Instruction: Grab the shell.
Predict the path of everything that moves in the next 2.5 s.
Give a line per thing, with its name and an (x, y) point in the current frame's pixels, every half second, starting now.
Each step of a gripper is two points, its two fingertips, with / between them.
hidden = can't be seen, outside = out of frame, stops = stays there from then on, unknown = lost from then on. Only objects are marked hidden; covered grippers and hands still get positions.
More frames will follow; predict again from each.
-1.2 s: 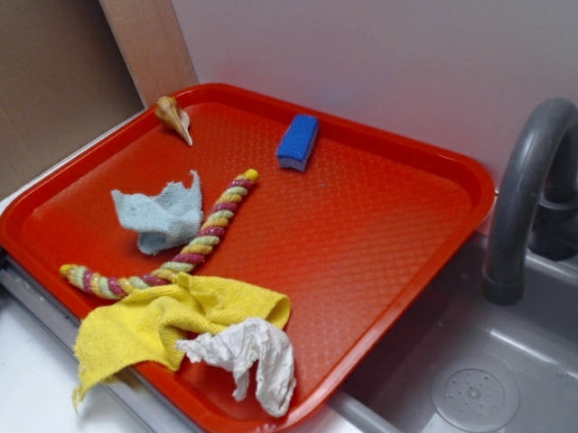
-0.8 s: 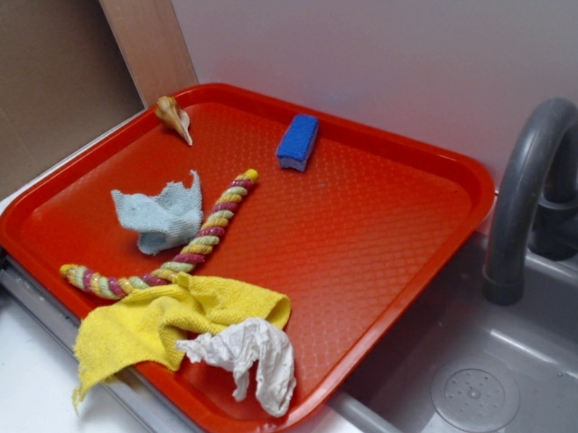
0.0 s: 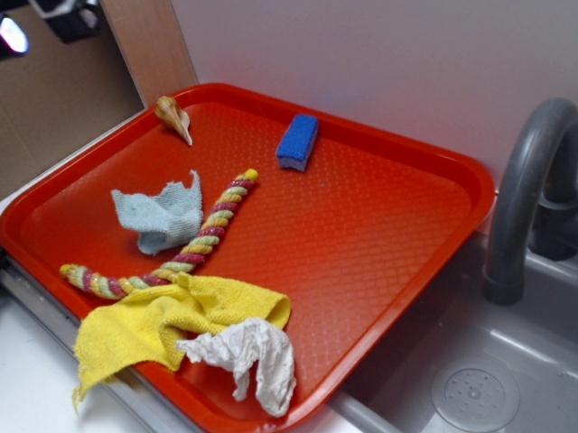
tan seashell: (173, 117) (173, 117) (173, 117) (175, 116) (183, 118) (192, 121)
robot's right gripper: (19, 58)/(81, 45) (116, 81)/(175, 73) (137, 99)/(190, 88) (143, 112)/(194, 100) (174, 119)/(210, 113) (190, 113)/(221, 116)

